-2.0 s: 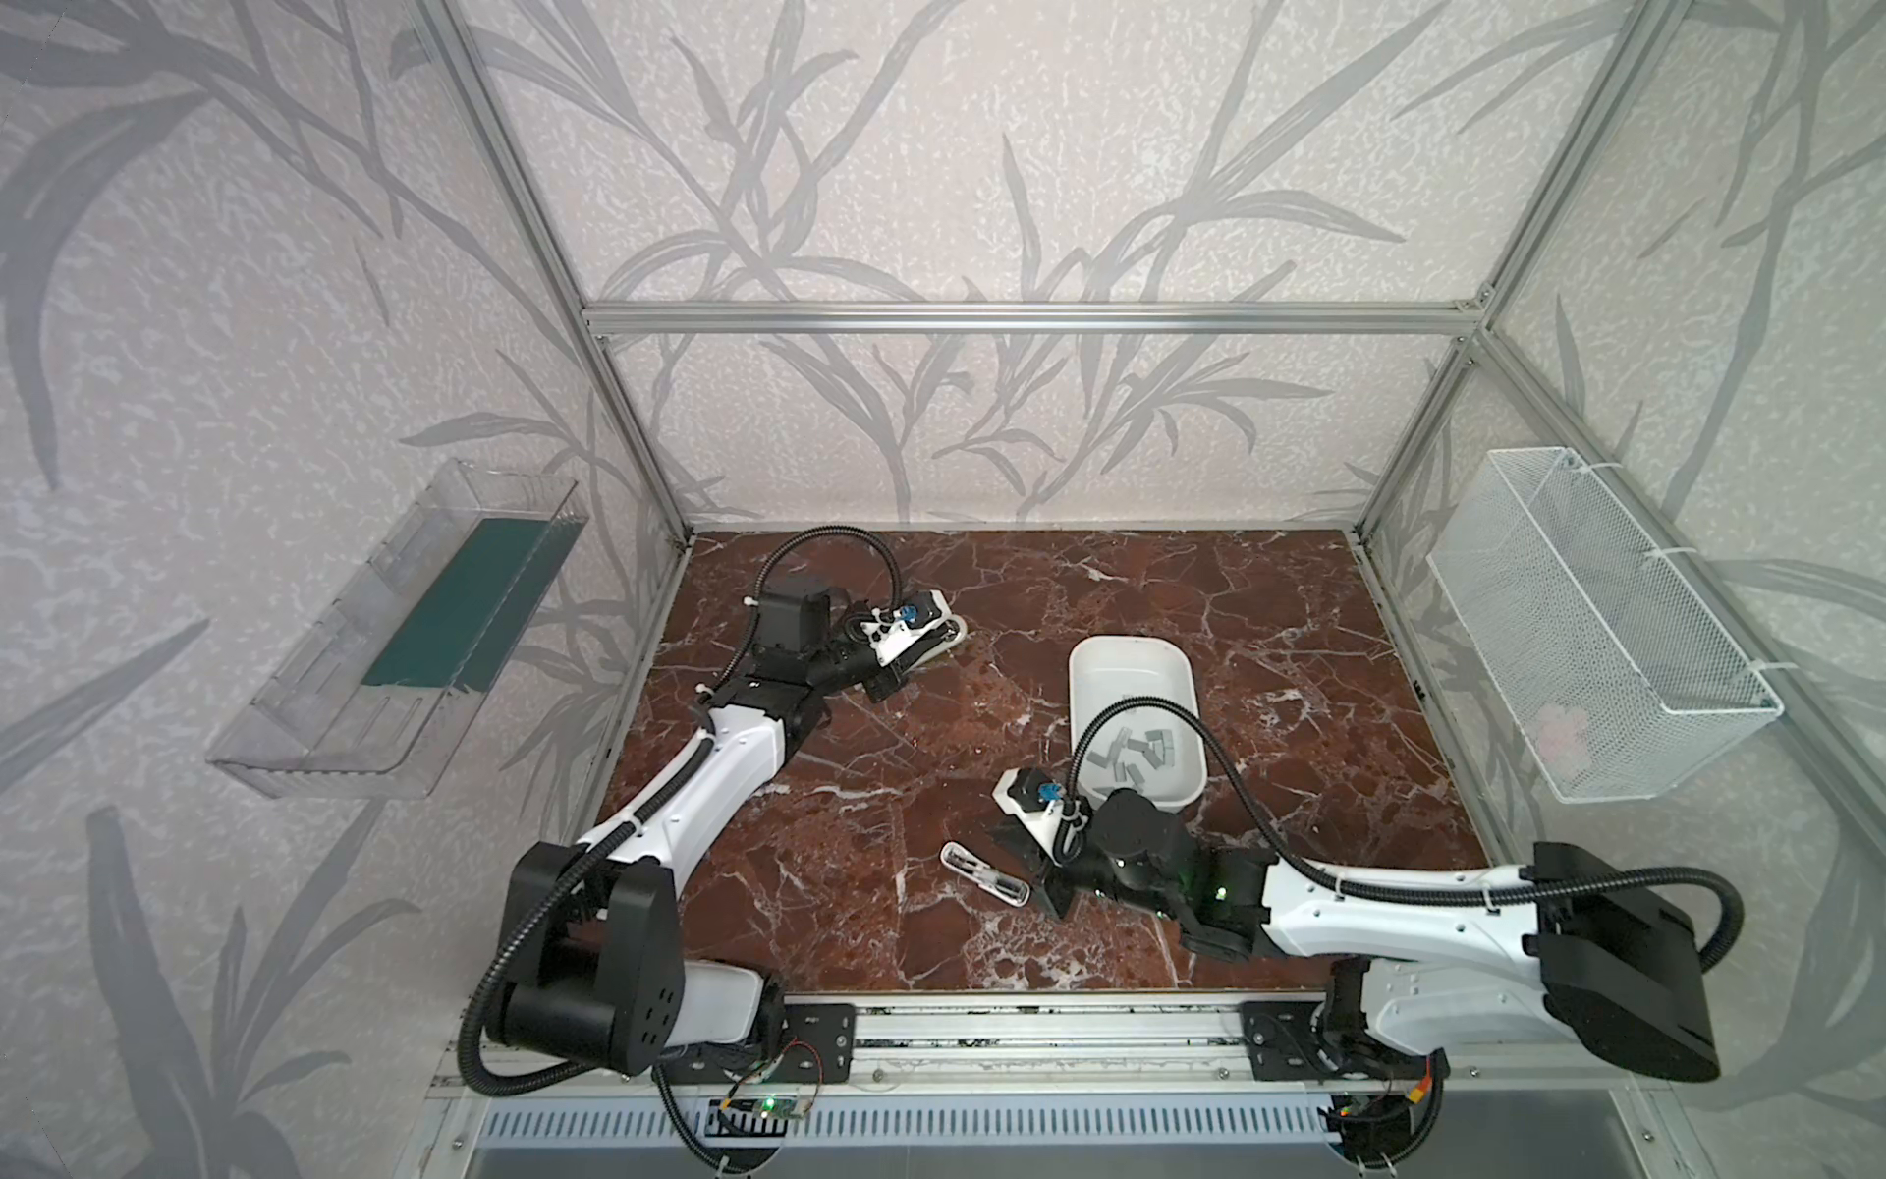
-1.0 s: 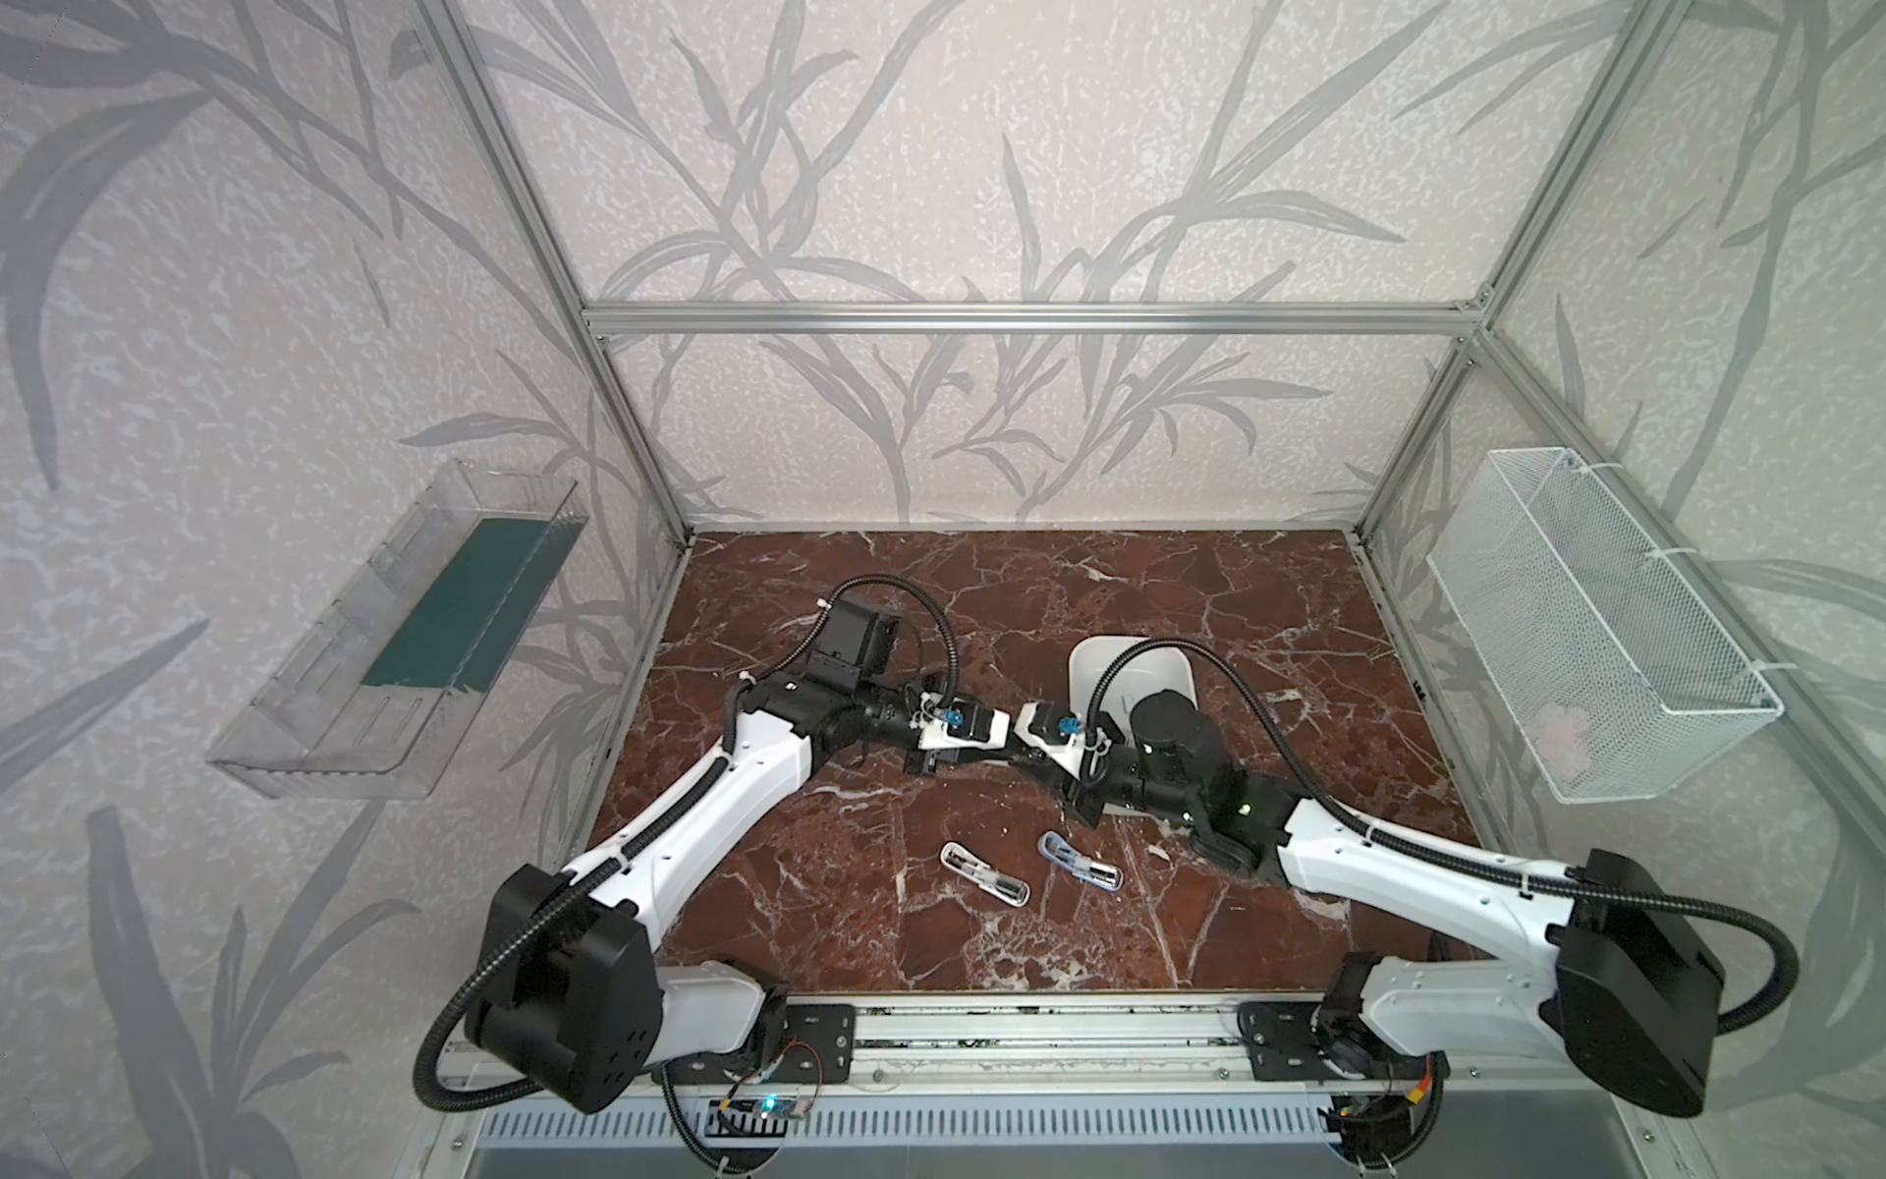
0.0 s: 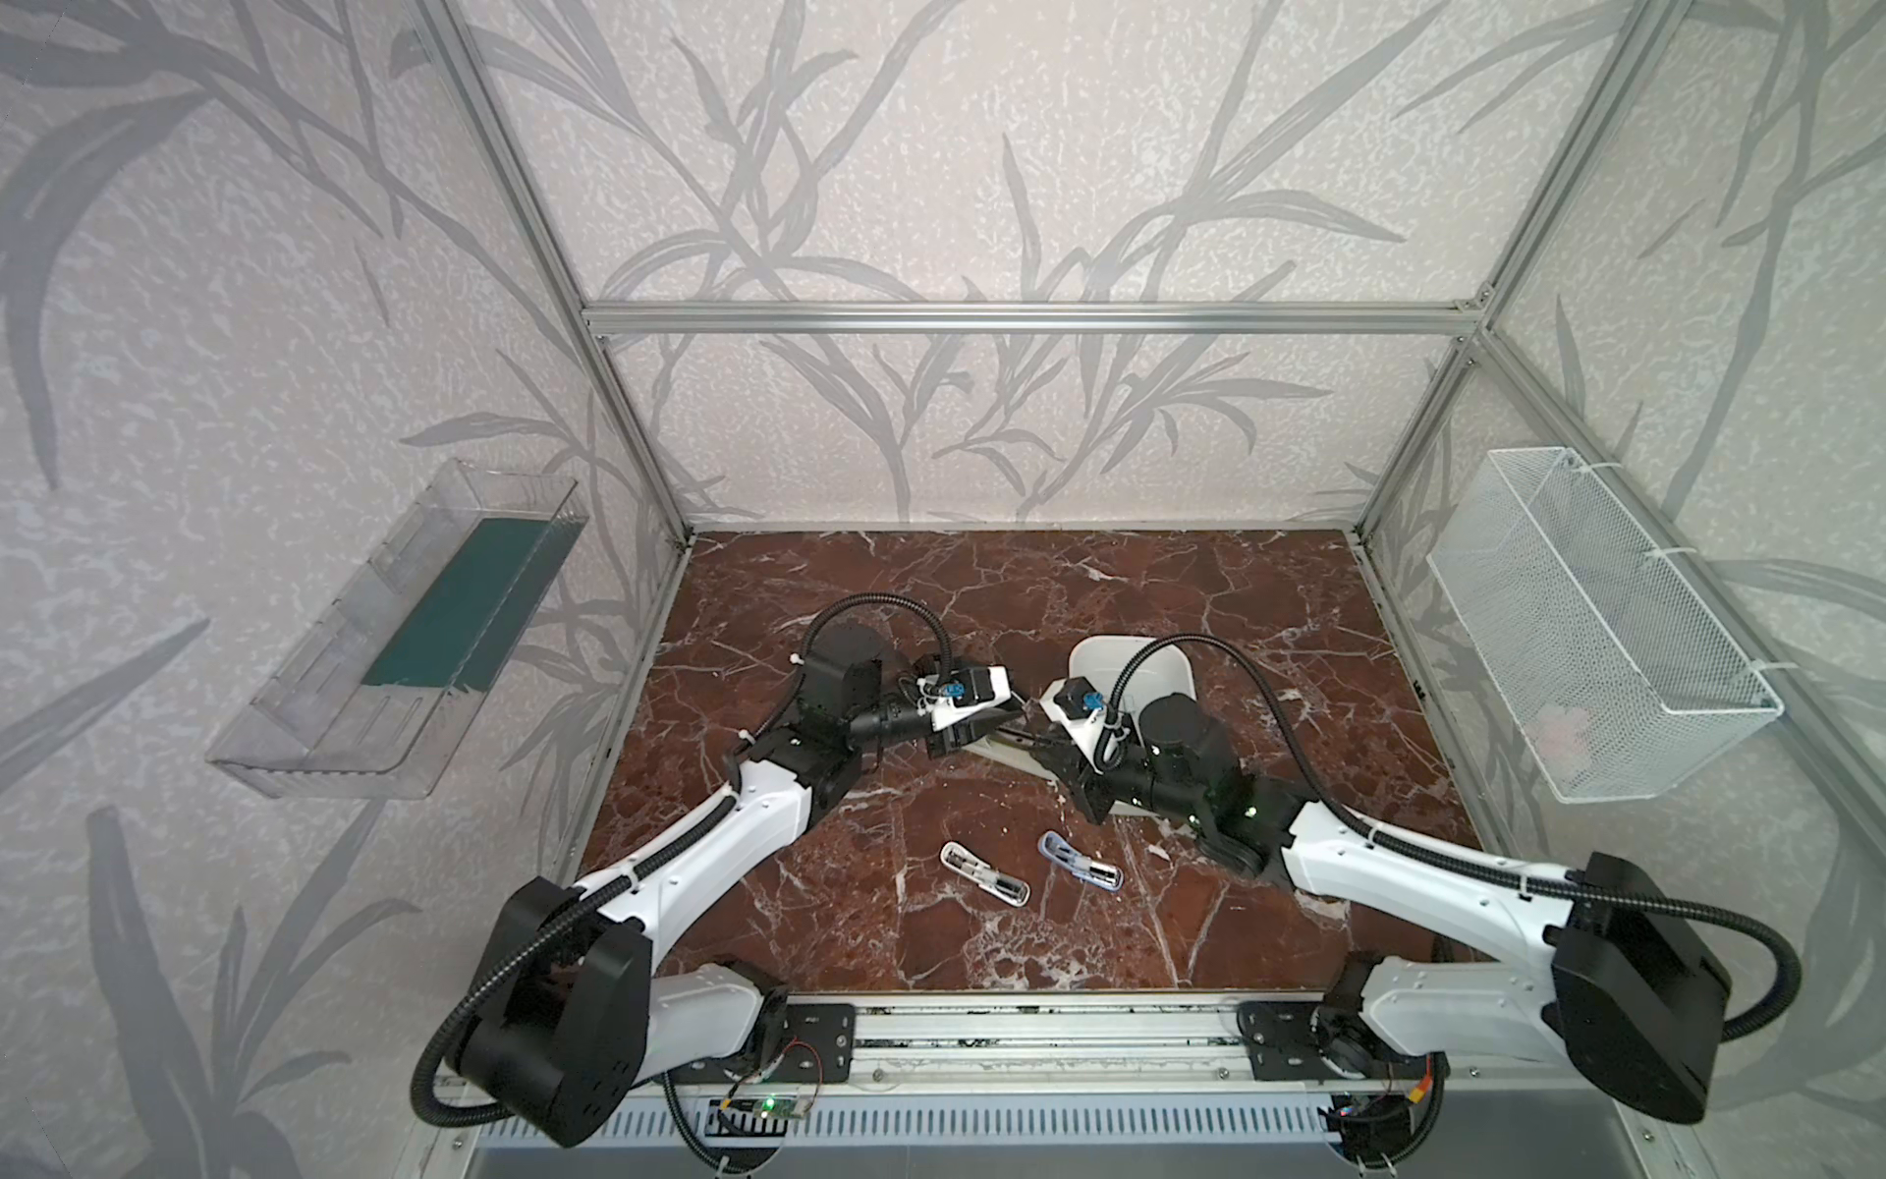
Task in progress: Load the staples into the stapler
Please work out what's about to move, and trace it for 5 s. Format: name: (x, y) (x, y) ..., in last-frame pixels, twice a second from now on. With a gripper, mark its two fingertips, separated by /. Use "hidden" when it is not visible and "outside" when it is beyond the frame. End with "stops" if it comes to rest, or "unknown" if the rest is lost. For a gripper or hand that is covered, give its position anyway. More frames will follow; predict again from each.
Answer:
long beige stapler: (1011, 755) (996, 758) (981, 761) (970, 763) (968, 738) (948, 732) stops
robot's left gripper: (1010, 669)/(1019, 707) (978, 611)/(995, 641) (928, 613)/(946, 636) (924, 600)/(945, 623) (928, 582)/(953, 603) (914, 541)/(944, 562) (915, 543)/(945, 564) (919, 549)/(946, 572) (828, 602)/(908, 611) (791, 743)/(866, 733) (788, 753)/(862, 739)
robot's right gripper: (1027, 755)/(1034, 745) (1031, 786)/(1038, 777) (1026, 798)/(1033, 789) (1027, 782)/(1036, 774) (1008, 764)/(1018, 758) (976, 757)/(985, 751) (978, 774)/(997, 761) (985, 760)/(1025, 737) (1107, 697)/(1149, 690) (1130, 694)/(1161, 690) (1121, 709)/(1148, 703)

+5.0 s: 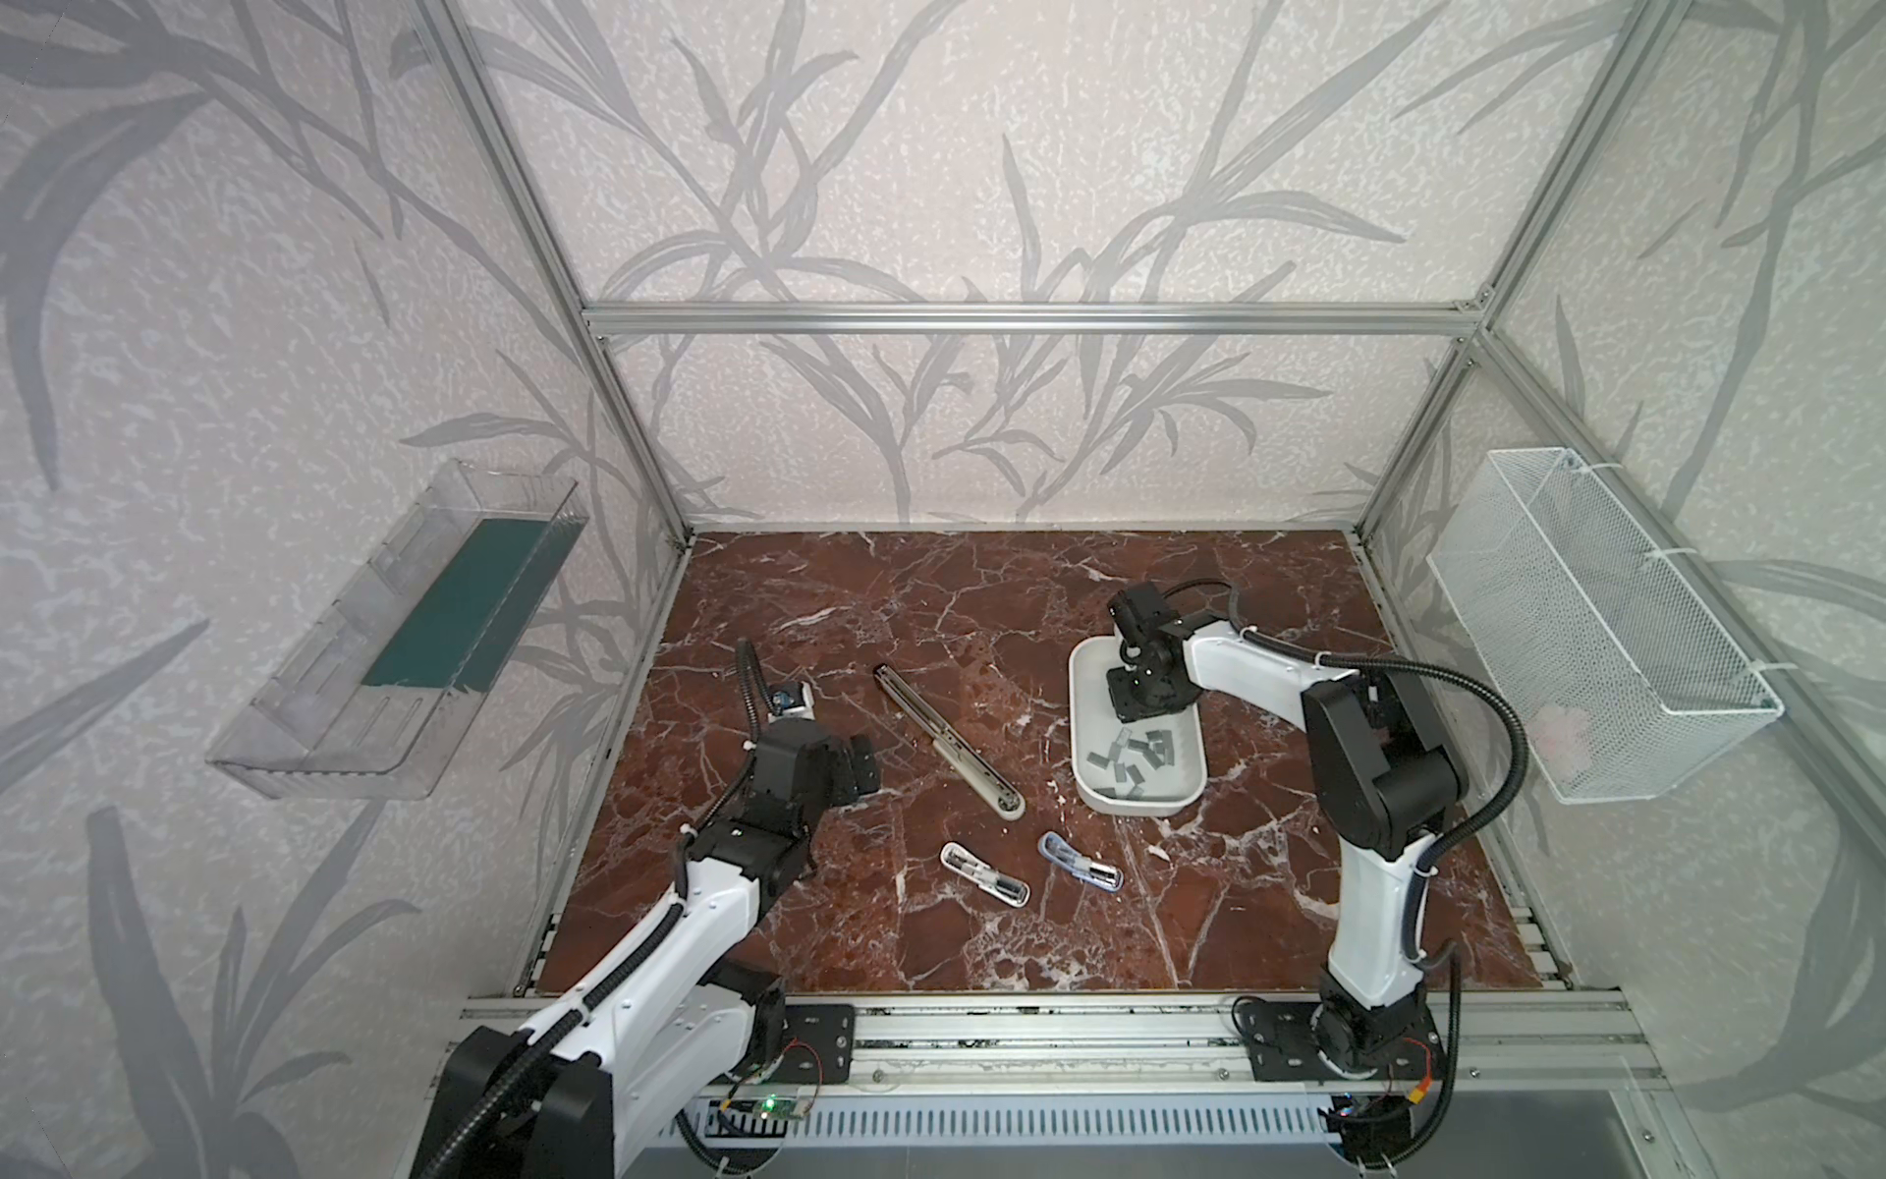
robot's left gripper: (788, 753)/(862, 739) (788, 757)/(861, 741) (788, 757)/(861, 741) (793, 755)/(863, 735) (780, 805)/(851, 780) stops
robot's right gripper: (1121, 709)/(1148, 703) (1117, 697)/(1134, 694) (1120, 697)/(1128, 696) (1102, 691)/(1110, 689) (1003, 710)/(1011, 706) (966, 749)/(974, 744) (972, 770)/(978, 764) stops

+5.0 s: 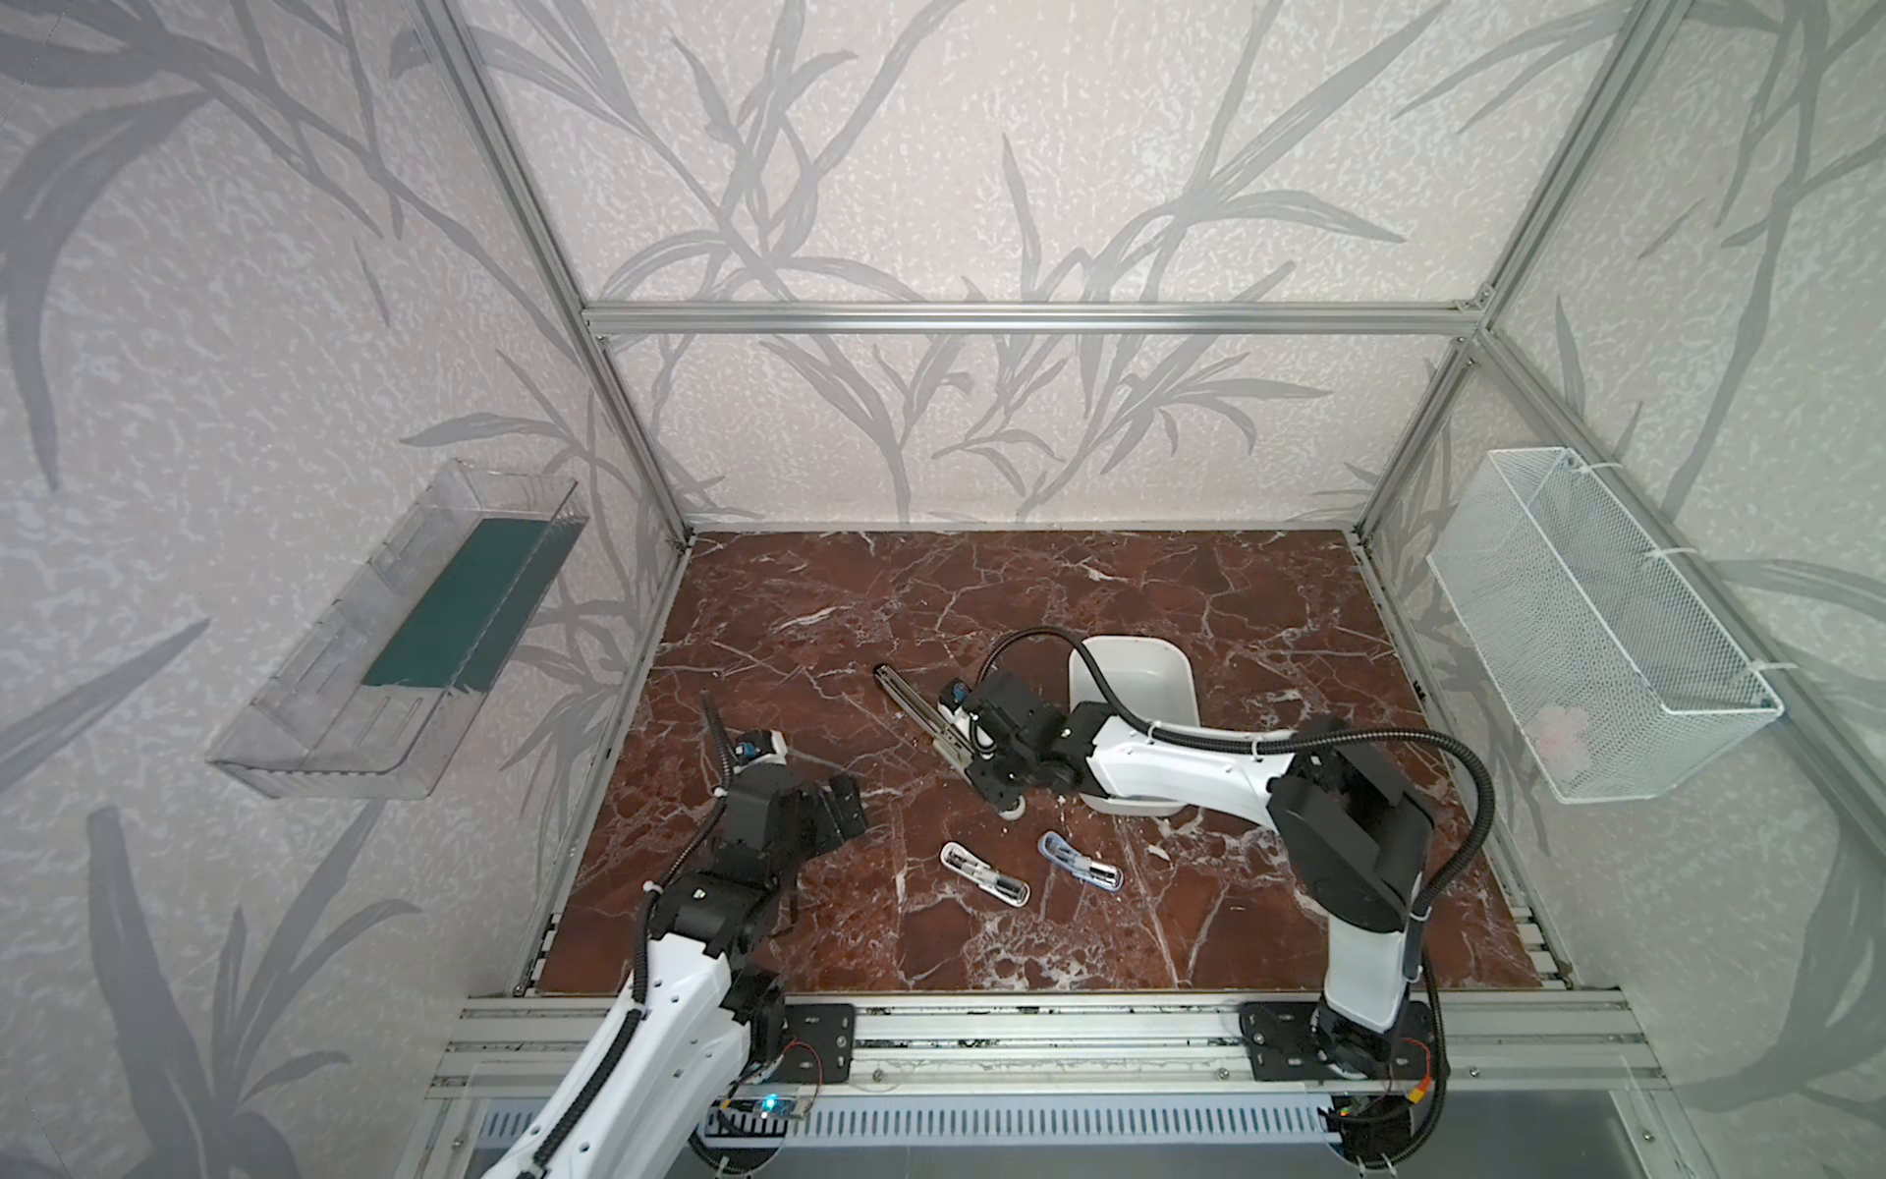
robot's right gripper: (979, 768)/(985, 762) (980, 768)/(986, 762) (982, 769)/(988, 762) (981, 768)/(987, 762) (982, 768)/(987, 762) (982, 770)/(987, 764) (990, 778)/(995, 772) (1005, 788)/(1010, 782) (1025, 808)/(1038, 794) (1015, 784)/(1032, 768) (1021, 789)/(1034, 777)

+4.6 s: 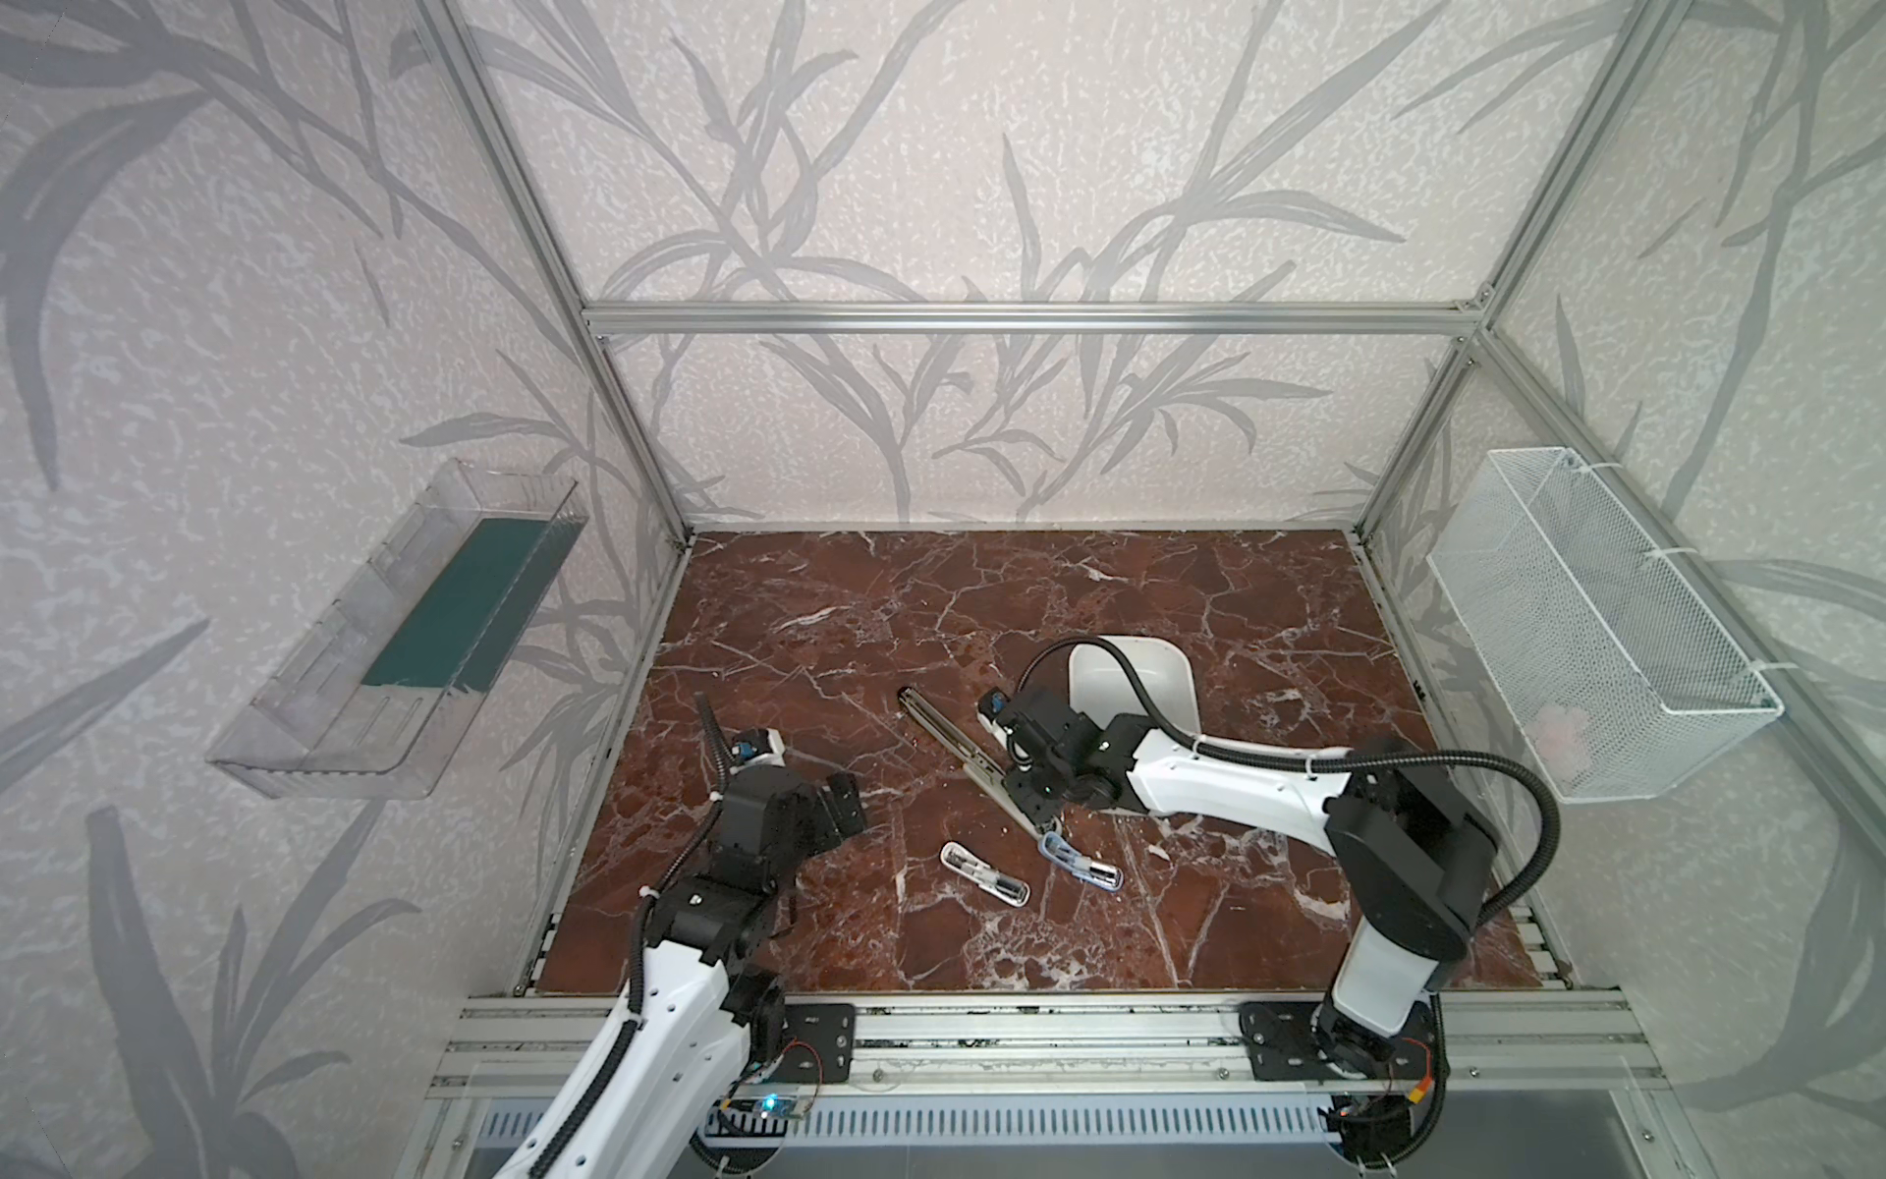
robot's left gripper: (782, 806)/(852, 779) (782, 806)/(852, 779) (782, 806)/(852, 778) (782, 803)/(851, 776) (762, 792)/(834, 764) (824, 751)/(887, 717) (891, 760)/(953, 733) (925, 738)/(980, 715) (936, 723)/(976, 706) (928, 707)/(962, 693) (896, 698)/(943, 680)
robot's right gripper: (1016, 783)/(1030, 770) (1023, 789)/(1035, 778) (1039, 799)/(1049, 789) (1047, 802)/(1059, 791) (1120, 691)/(1138, 685) (1130, 733)/(1149, 727) (1109, 737)/(1130, 735) (1107, 736)/(1128, 734) (1104, 732)/(1120, 731) stops

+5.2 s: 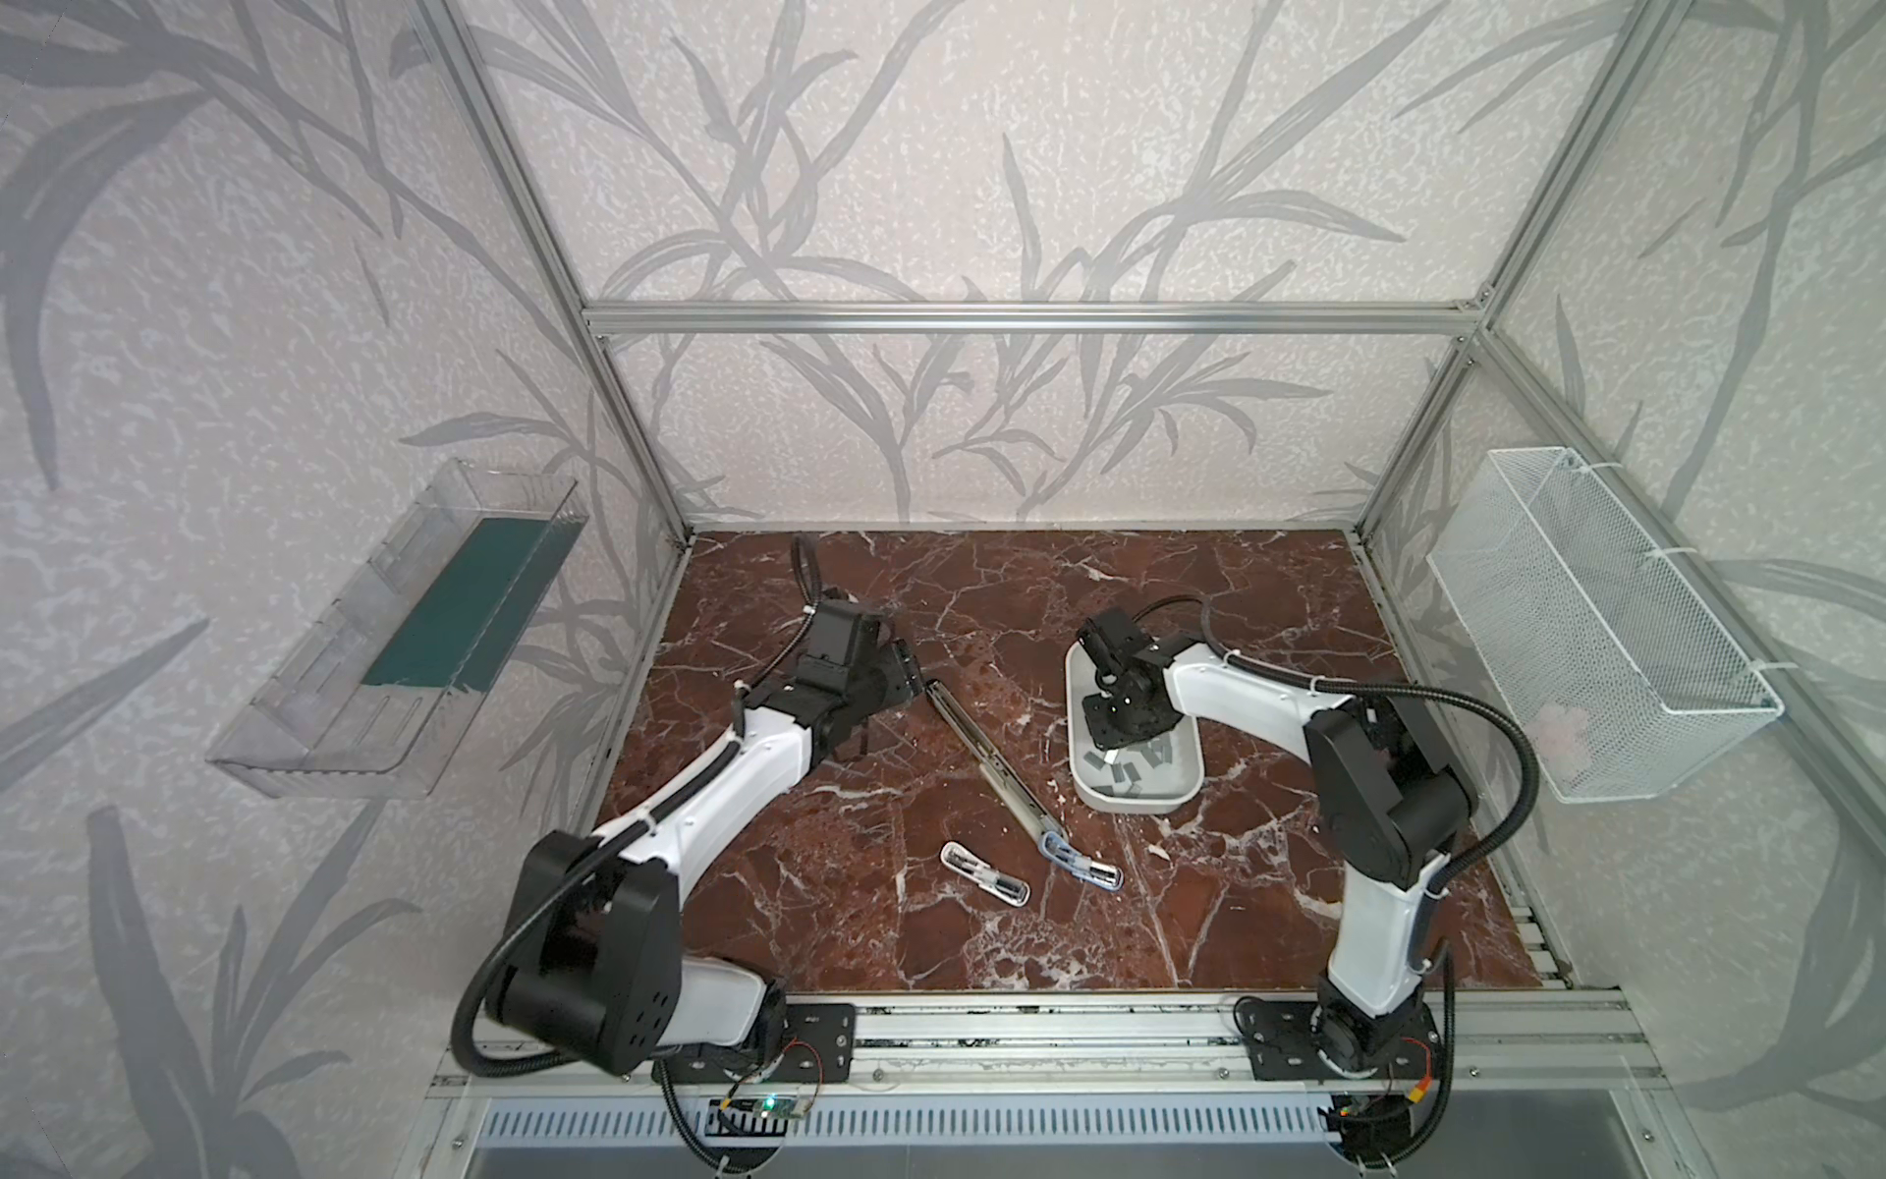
robot's left gripper: (865, 681)/(914, 661) (791, 745)/(848, 721) (777, 788)/(835, 764) (768, 800)/(831, 773) (768, 797)/(831, 770) (766, 798)/(829, 770) (771, 804)/(835, 776) (827, 792)/(886, 777) stops
robot's right gripper: (1109, 733)/(1117, 731) (1135, 748)/(1144, 745) (1123, 822)/(1131, 817) (1111, 848)/(1118, 842) (1099, 868)/(1106, 862) (1088, 856)/(1095, 850) (1084, 870)/(1090, 862) (1077, 881)/(1082, 874) (1089, 863)/(1095, 856) (1115, 852)/(1123, 848) (1105, 878)/(1113, 873)

